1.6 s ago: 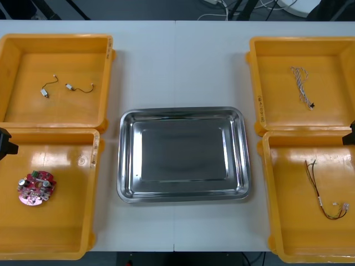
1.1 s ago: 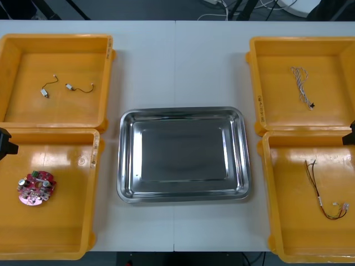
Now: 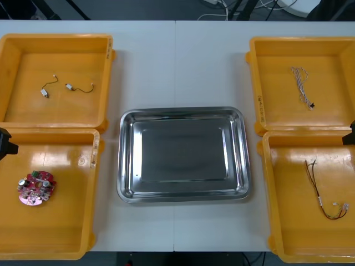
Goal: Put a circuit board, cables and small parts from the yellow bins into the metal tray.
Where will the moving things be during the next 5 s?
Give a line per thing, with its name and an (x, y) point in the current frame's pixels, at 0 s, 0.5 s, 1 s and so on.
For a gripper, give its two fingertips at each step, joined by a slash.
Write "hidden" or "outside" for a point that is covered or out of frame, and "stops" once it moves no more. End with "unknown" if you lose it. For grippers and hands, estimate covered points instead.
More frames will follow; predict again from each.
robot's left gripper: (18, 151)/outside (18, 151)/outside (18, 151)/outside (18, 151)/outside (18, 151)/outside (18, 151)/outside (19, 158)/outside (22, 160)/(1, 160) (24, 163)/(5, 161) (36, 158)/(19, 153) (38, 165)/(21, 160)
robot's right gripper: (343, 142)/outside (343, 142)/outside (343, 142)/outside (343, 142)/outside (343, 142)/outside (343, 142)/outside (343, 142)/outside (343, 146)/outside (339, 161)/outside (331, 178)/(350, 180) (318, 182)/(336, 183)

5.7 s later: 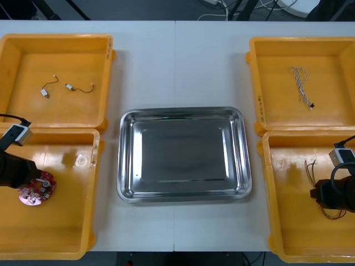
red round circuit board: (37, 188) (37, 188) (37, 188) (37, 188) (38, 187) (37, 186) (24, 190) (17, 176) (23, 165) (46, 158) (74, 155)
red, yellow and black wire harness: (324, 193) (324, 193) (324, 193) (323, 193) (322, 193) (322, 193) (325, 187) (334, 175) (350, 147) (331, 137) (308, 133)
robot's left gripper: (41, 174)/(25, 169) (45, 177)/(29, 172) (46, 178)/(30, 172) (44, 177)/(32, 173) (39, 175)/(37, 174) (38, 174)/(36, 173) (27, 176)/(25, 176) (21, 163)/(19, 162) (27, 151)/(25, 149) (46, 143)/(44, 142) (74, 140)/(71, 139)
robot's right gripper: (311, 194)/(329, 194) (310, 195)/(328, 194) (307, 197)/(324, 196) (306, 197)/(324, 197) (313, 197)/(314, 197) (313, 197)/(314, 197) (317, 189)/(318, 189) (332, 178)/(333, 178) outside (338, 136)/(338, 136) (306, 138)/(306, 138)

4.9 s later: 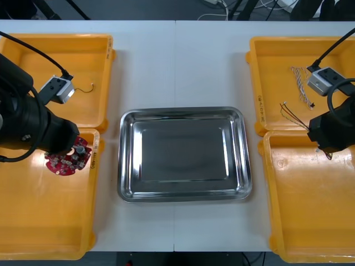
red round circuit board: (68, 155) (97, 157) (120, 163) (137, 167) (146, 171) (153, 177) stops
red, yellow and black wire harness: (310, 132) (300, 134) (294, 137) (291, 139) (291, 139) (291, 139) (291, 139) (284, 141) (277, 143) (271, 145) (248, 152)
robot's left gripper: (67, 140)/(65, 139) (96, 142)/(93, 141) (118, 147)/(116, 147) (134, 150)/(131, 150) (142, 155)/(139, 154) (148, 162)/(146, 162) (150, 163)/(148, 163) (156, 163)/(146, 161) (161, 163)/(144, 160) (156, 149)/(138, 148) (128, 132)/(109, 133)
robot's right gripper: (310, 137)/(310, 136) (299, 139)/(300, 139) (294, 144)/(295, 143) (292, 145)/(292, 145) (292, 145)/(292, 144) (292, 145)/(292, 144) (292, 145)/(292, 144) (292, 145)/(292, 144) (292, 145)/(292, 144) (275, 150)/(275, 150) (239, 158)/(240, 157)

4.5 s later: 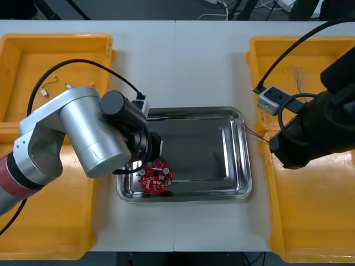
red, yellow and black wire harness: (271, 145) (248, 152) (226, 160) (212, 167) (208, 171) (208, 174) stops
robot's left gripper: (156, 149)/(138, 148) (128, 132)/(109, 133) (95, 114)/(76, 111) (64, 100)/(45, 103) (43, 91)/(24, 95) (39, 87)/(21, 92) (50, 89)/(34, 93) (49, 89)/(33, 95) (53, 89)/(37, 94) (53, 93)/(37, 97) (47, 93)/(44, 94)
robot's right gripper: (275, 150)/(275, 150) (239, 158)/(240, 157) (228, 169)/(228, 169) (217, 167)/(217, 167) (210, 170)/(210, 170) (215, 177)/(215, 177) (215, 181)/(217, 168) (218, 184)/(219, 165) (237, 172)/(240, 153) (253, 125)/(261, 107) (291, 86)/(304, 75)

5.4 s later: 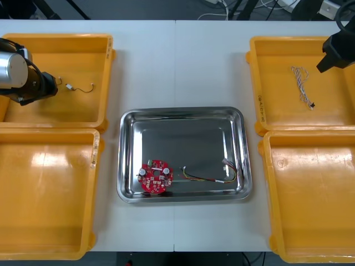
small silver part with short wire: (50, 87) (52, 82) (62, 74) (91, 79) hidden hidden hidden hidden hidden (153, 131) (153, 131)
robot's left gripper: (48, 94)/(44, 94) (47, 87)/(42, 88) (55, 78)/(50, 78) (100, 89)/(95, 90) (138, 113)/(133, 114) (147, 125)/(143, 125) (147, 132)/(143, 133) (157, 133)/(140, 133) (156, 134)/(139, 135) (137, 116)/(118, 117) (105, 87)/(86, 90)
robot's right gripper: (320, 71)/(337, 63) (319, 79)/(337, 74) (303, 86)/(319, 82) (299, 86)/(315, 83) (299, 88)/(314, 85) (296, 92)/(311, 89) (291, 91)/(306, 89) (292, 90)/(303, 89) (297, 88)/(297, 88) (298, 82)/(299, 81) (304, 79)/(304, 79)

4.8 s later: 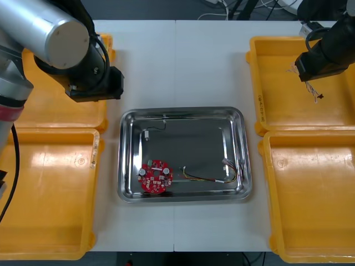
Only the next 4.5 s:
white twisted cable bundle: (305, 82) (306, 78) (282, 84) (239, 101) (212, 115) (204, 124) (201, 132) (204, 133) stops
robot's left gripper: (119, 97)/(100, 99) (92, 80)/(74, 83) (74, 76)/(57, 82) (66, 74)/(51, 82) (66, 75)/(53, 85) (74, 81)/(62, 90) (78, 83)/(64, 92) (78, 82)/(65, 91) (76, 84)/(66, 90) (73, 86)/(70, 88)
robot's right gripper: (301, 80)/(302, 80) (307, 78)/(307, 77) (282, 84)/(282, 84) (238, 104)/(238, 103) (211, 114)/(211, 114) (206, 123)/(206, 123) (204, 134)/(204, 134) (208, 138)/(208, 129) (214, 144)/(213, 127) (223, 139)/(222, 121)

